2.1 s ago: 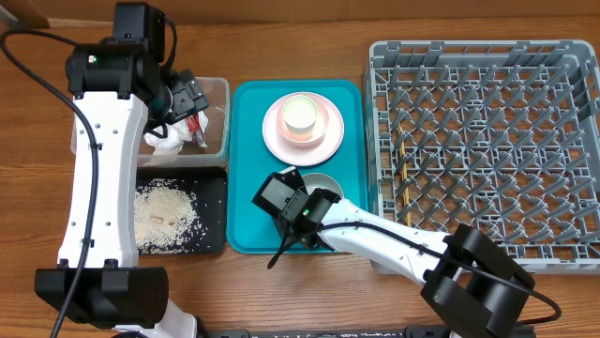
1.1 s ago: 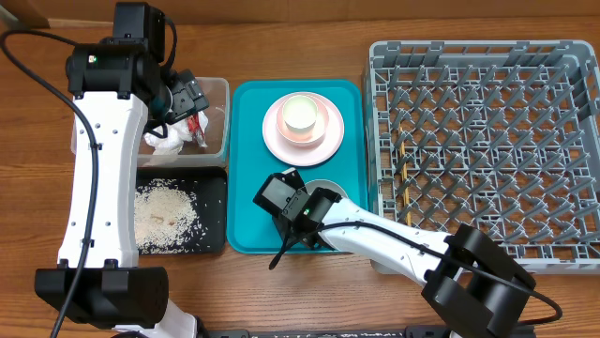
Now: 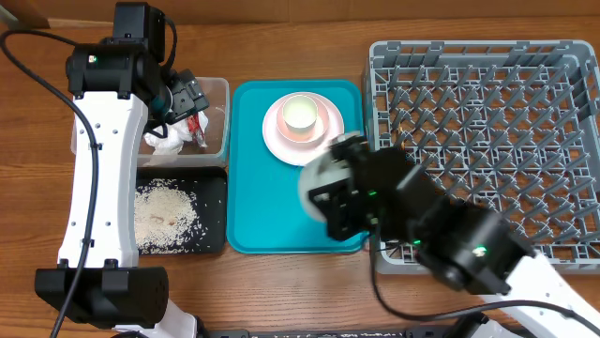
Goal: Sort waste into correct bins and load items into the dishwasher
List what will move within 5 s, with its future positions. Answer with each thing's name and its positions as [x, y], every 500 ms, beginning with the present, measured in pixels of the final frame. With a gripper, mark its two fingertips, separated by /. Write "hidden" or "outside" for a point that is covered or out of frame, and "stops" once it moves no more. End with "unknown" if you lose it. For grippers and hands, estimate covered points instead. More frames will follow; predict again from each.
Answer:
grey bowl: [325, 186] [394, 160] [423, 167] [403, 190] [399, 203] [399, 209] [402, 214] [406, 219] stops
robot's right gripper: [313, 198]/[313, 198] [388, 159]/[388, 159] [430, 158]/[430, 158] [411, 183]/[411, 183] [409, 191]/[409, 191] [408, 199]/[408, 199] [408, 200]/[408, 200] [422, 192]/[429, 209] [441, 170]/[457, 190] [417, 149]/[437, 151] [384, 148]/[393, 147]

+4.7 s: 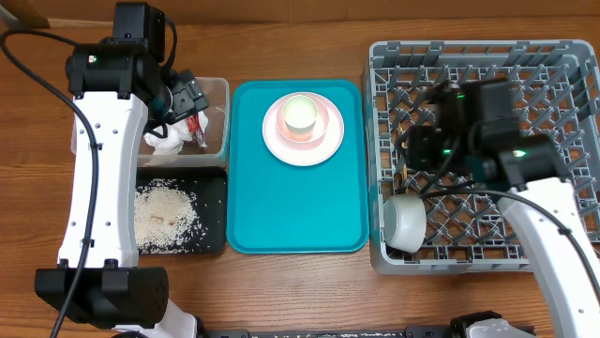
robot's right gripper: [397, 145]/[411, 144] [379, 153]/[388, 153] [373, 156]/[380, 156] [373, 148]/[384, 148] [369, 161]/[379, 161] [370, 166]/[381, 166] [360, 110]/[379, 109] [300, 99]/[325, 92] [283, 98]/[304, 90] [271, 120]/[281, 113] [284, 120]/[290, 116]

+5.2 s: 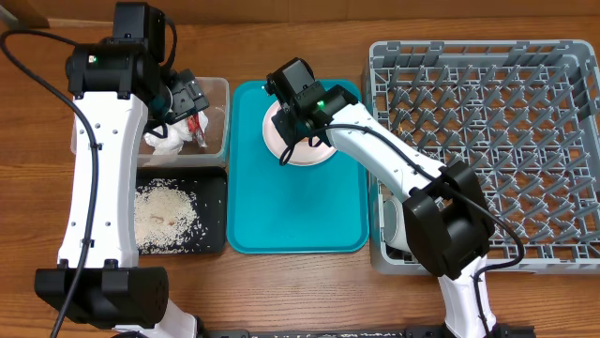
white cup: hidden hidden [352, 51] [402, 70] [403, 85] [410, 94] [420, 99] [423, 102] stops
robot's right gripper: [287, 123]/[292, 119] [285, 104]/[286, 104] [377, 40]/[377, 40] [417, 67]/[417, 67] [418, 76]/[418, 76] [419, 83]/[419, 86] [436, 95]/[439, 104] [465, 81]/[476, 88] [437, 82]/[437, 82] [433, 85]/[433, 85] [425, 98]/[425, 98]

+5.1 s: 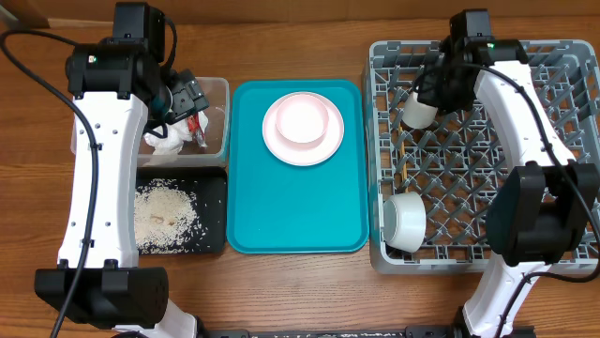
robot's right gripper: [425, 100]/[425, 100] [386, 84]/[422, 100] [303, 106]/[338, 108] [235, 144]/[277, 123] [240, 143]/[285, 129] [241, 143]/[285, 129] [241, 143]/[286, 128] [243, 126]/[289, 112] [264, 107]/[272, 104] [267, 127]/[283, 122] [286, 136]/[291, 134]

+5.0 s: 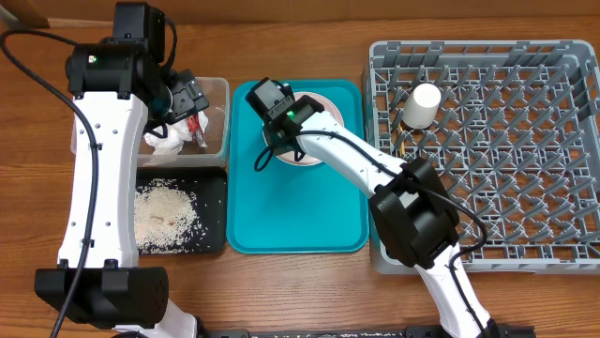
pink bowl: [302, 120] [303, 120] [389, 74] [391, 94] [397, 125] [410, 142] [405, 145] [400, 145] [402, 149] [407, 150] [408, 149]
robot's right gripper: [287, 137]/[292, 135] [293, 134]/[294, 134] [325, 83]/[325, 82] [413, 80]/[413, 80] [402, 122]/[402, 122] [418, 133]/[418, 133] [410, 133]/[409, 133] [407, 135]/[407, 135] [422, 135]/[422, 145] [445, 135]/[452, 150] [419, 115]/[438, 121]

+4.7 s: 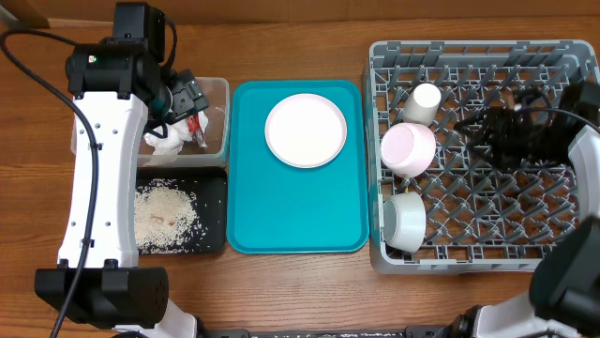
pink plate: [306, 131] [306, 131] [305, 132] [302, 142] [299, 150] [296, 157] [294, 164] stops
robot's right gripper: [452, 125]/[464, 141] [365, 121]/[388, 121] [298, 140]/[301, 139] [291, 161]/[291, 161] [271, 199]/[274, 198] [270, 205]/[275, 204] [305, 173]/[325, 167] [314, 170]/[334, 165] [302, 162]/[333, 154] [305, 153]/[335, 146] [314, 150]/[340, 145]

